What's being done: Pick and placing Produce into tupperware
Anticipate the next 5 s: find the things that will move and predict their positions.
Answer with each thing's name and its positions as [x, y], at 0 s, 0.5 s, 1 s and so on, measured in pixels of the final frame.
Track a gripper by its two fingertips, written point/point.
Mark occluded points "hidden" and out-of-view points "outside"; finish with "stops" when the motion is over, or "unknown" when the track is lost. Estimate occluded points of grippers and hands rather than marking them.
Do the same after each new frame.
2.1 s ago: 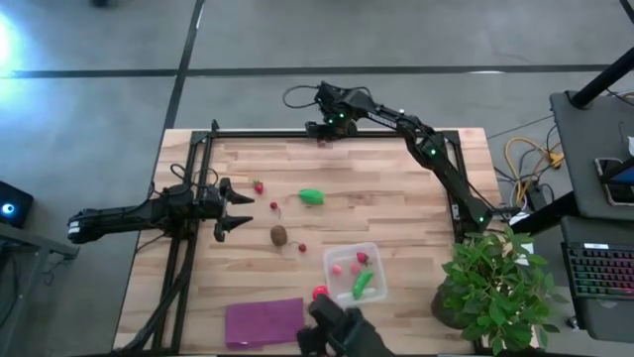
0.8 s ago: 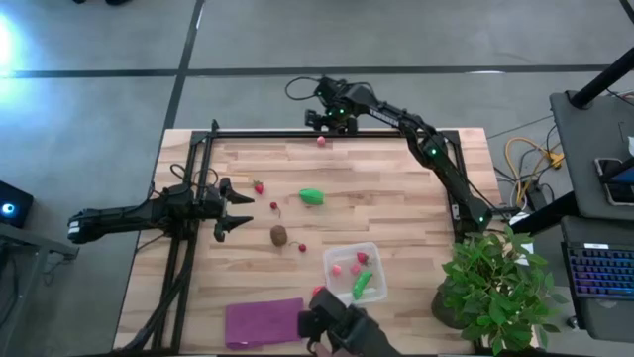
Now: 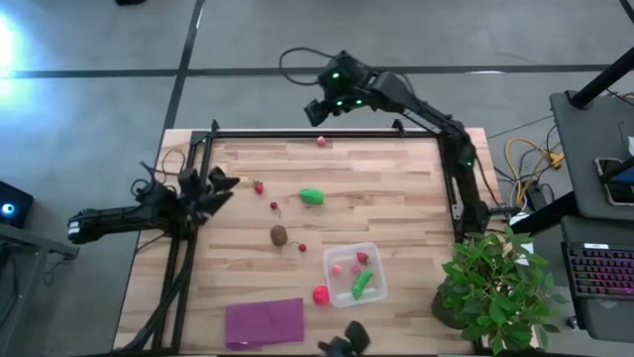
robot's left gripper: [241, 180]/[236, 192] [236, 176]/[226, 182] [230, 162]/[222, 167] [237, 169]/[232, 178] [251, 182]/[253, 196] [249, 188]/[251, 204] stops
robot's right gripper: [308, 113]/[318, 107] [323, 99]/[334, 93] [322, 140]/[331, 130] [327, 215]/[328, 200] [337, 221]/[341, 205] [336, 266]/[333, 249] [324, 309]/[318, 292] [320, 319]/[314, 298] [324, 308]/[318, 285] [319, 308]/[313, 285] [325, 304]/[321, 281]

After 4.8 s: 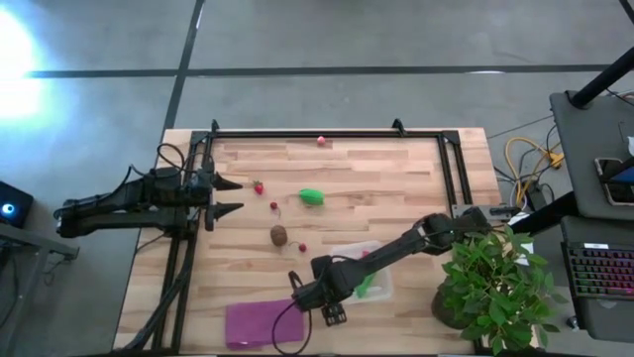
clear plastic tupperware: [361, 273] [361, 273] [361, 273] [367, 272] [374, 269] [375, 269] [375, 270] [376, 271] [376, 272] [376, 272] [368, 273]
robot's right gripper: [327, 305]/[322, 282] [324, 303]/[320, 281] [320, 302]/[317, 284] [339, 287]/[338, 268] [351, 294]/[352, 275] [373, 280]/[378, 262] [372, 279]/[378, 259] [374, 261]/[384, 240] [400, 236]/[411, 229] [408, 254]/[414, 250] [405, 267]/[408, 264]

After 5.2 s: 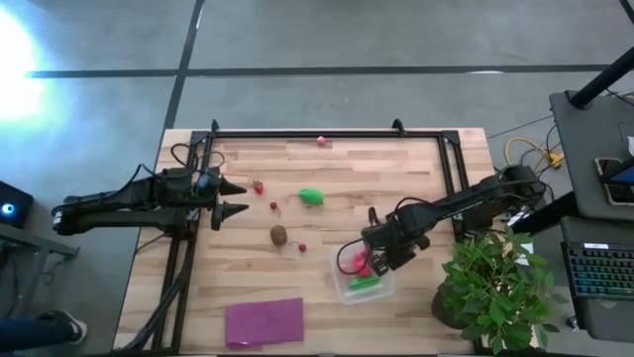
robot's left gripper: [248, 192]/[250, 206] [248, 192]/[250, 206] [251, 188]/[254, 197] [273, 196]/[278, 207] [305, 166]/[312, 176] [319, 158]/[326, 167] [317, 146]/[325, 153] [321, 137]/[329, 143] [320, 130]/[329, 135] [303, 128]/[315, 129] [319, 135]/[331, 136]
robot's right gripper: [393, 269]/[397, 267] [370, 262]/[374, 257] [339, 213]/[344, 207] [338, 184]/[344, 180] [343, 173]/[347, 167] [423, 146]/[427, 141] [421, 183]/[419, 176] [425, 186]/[424, 181] [433, 190]/[431, 184] [419, 182]/[419, 178] [418, 183]/[417, 179]

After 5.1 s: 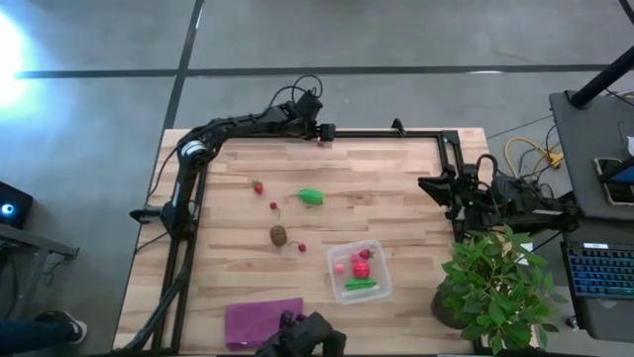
robot's left gripper: [317, 133]/[329, 135] [314, 135]/[326, 136] [313, 135]/[326, 136] [315, 137]/[327, 137] [313, 141]/[326, 139] [323, 146]/[334, 142] [309, 136]/[321, 134] [313, 139]/[325, 137] [314, 137]/[327, 135] [320, 139]/[331, 138] [321, 141]/[329, 141]
robot's right gripper: [418, 183]/[417, 179] [413, 191]/[413, 186] [404, 190]/[405, 187] stops

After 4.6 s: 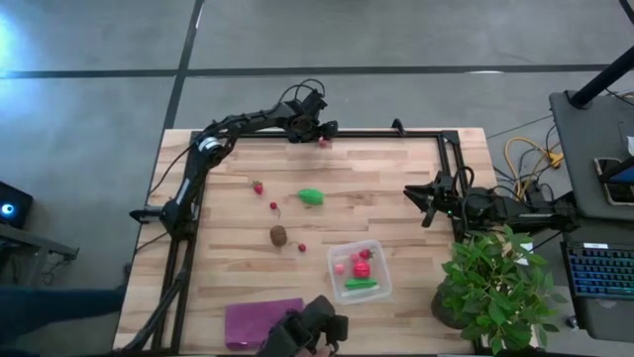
small pink fruit: [322, 141] [324, 142] [324, 142] [324, 142] [324, 142] [325, 142] [326, 141] hidden [333, 194] [336, 225] [339, 256]
robot's left gripper: [320, 139]/[330, 138] [321, 142]/[330, 141] [322, 142]/[328, 141] [323, 141]/[329, 140] [323, 140]/[329, 140] [325, 140]/[328, 139] [327, 140]/[330, 140] [339, 142]/[341, 143] [334, 189]/[333, 192] [329, 239]/[327, 243] [344, 254]/[342, 258]

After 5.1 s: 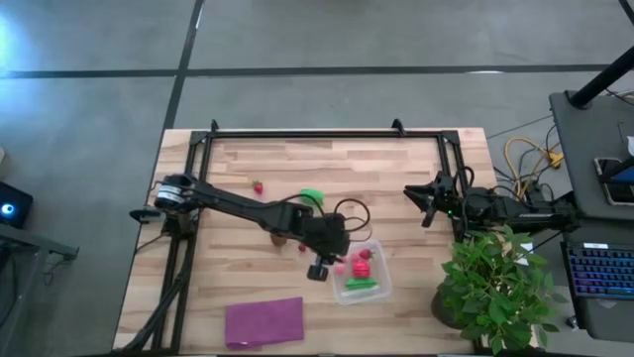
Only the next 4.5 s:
small pink fruit: [340, 262] [346, 278] [343, 289] [343, 289] [343, 289] [343, 289] [343, 289] hidden hidden [343, 290]
green oval gourd: [311, 196] [311, 196] hidden [311, 196] [311, 196] [318, 191] [339, 247] [357, 268] [353, 265] [347, 268]
robot's left gripper: [344, 255]/[343, 259] [351, 254]/[350, 269] [318, 190]/[319, 205] [314, 185]/[311, 198] [316, 188]/[313, 200] [319, 186]/[318, 197] [335, 228]/[333, 241] [367, 266]/[367, 279] [355, 254]/[361, 271] [287, 190]/[294, 205]

